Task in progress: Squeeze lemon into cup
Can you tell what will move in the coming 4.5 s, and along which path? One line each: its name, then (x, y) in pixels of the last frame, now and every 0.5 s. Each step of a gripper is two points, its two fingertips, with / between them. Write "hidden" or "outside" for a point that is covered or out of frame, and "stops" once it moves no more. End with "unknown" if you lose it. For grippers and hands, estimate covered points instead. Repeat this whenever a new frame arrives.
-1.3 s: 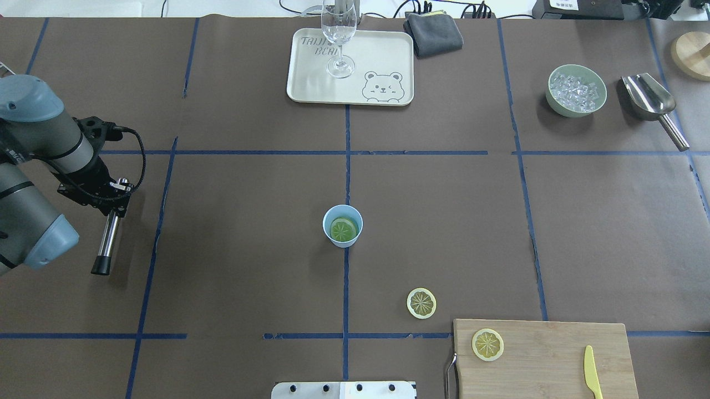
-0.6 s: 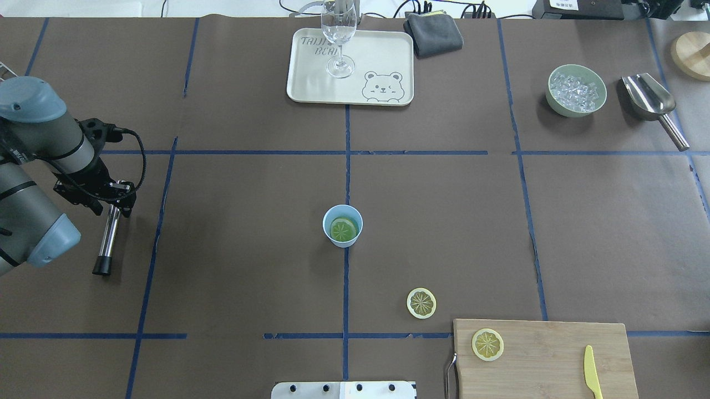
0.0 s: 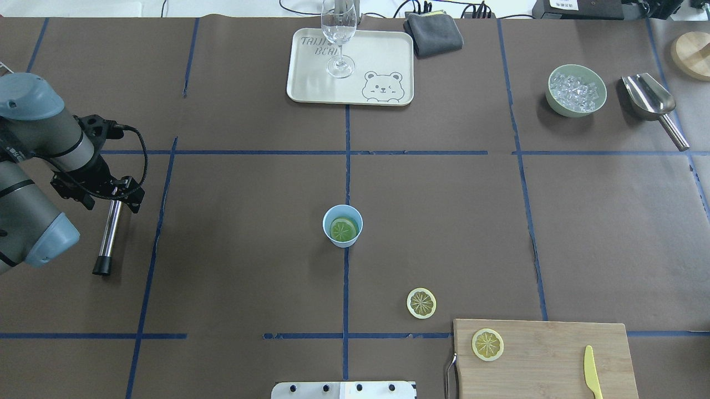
robot's left gripper: (95, 206)/(136, 210) (99, 181)/(141, 185) (46, 125)/(89, 135) outside outside outside outside outside stops

